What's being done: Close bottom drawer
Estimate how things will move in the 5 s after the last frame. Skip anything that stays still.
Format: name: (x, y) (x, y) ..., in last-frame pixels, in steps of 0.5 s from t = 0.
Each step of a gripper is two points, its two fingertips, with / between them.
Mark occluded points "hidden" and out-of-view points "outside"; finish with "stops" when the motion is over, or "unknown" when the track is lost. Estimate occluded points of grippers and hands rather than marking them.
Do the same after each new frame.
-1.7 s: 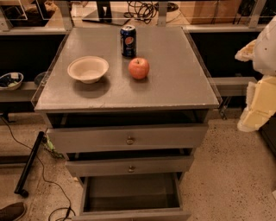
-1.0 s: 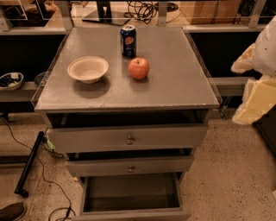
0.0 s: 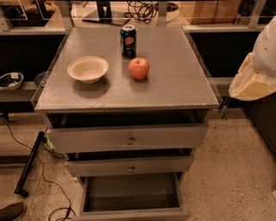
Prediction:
robot gripper with yellow fingers: (232, 95)/(230, 92) (225, 112)/(224, 107) (211, 139)/(210, 135) (194, 172)/(193, 168) outside outside outside outside outside outside outside

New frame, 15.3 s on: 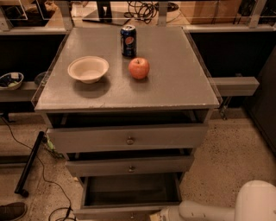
gray wooden drawer with knob: (132, 195) (131, 195) (131, 194) (132, 193) (132, 193) (132, 192) (132, 191) stops
robot gripper with yellow fingers: (150, 218)/(151, 215) (150, 217)/(150, 215) (149, 216)/(149, 214) (149, 215)/(149, 213) (148, 214)/(148, 211) (147, 212)/(147, 210) (146, 211)/(147, 208) (145, 210)/(145, 208) (144, 210)/(145, 207) (144, 209)/(144, 206) (142, 208)/(143, 205)

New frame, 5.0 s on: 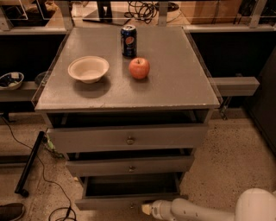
gray wooden drawer with knob: (132, 189) (132, 187) (132, 186) (132, 185) (132, 184) (131, 182) (131, 180) stops
robot gripper with yellow fingers: (142, 208)/(143, 205) (141, 205)/(142, 202) (140, 202)/(141, 199) (140, 202)/(140, 199) (141, 200)/(141, 198) (139, 197)/(140, 194) (138, 192)/(138, 189) (138, 190)/(138, 188) (137, 189)/(138, 186) (139, 192)/(139, 190) (144, 202)/(144, 200)

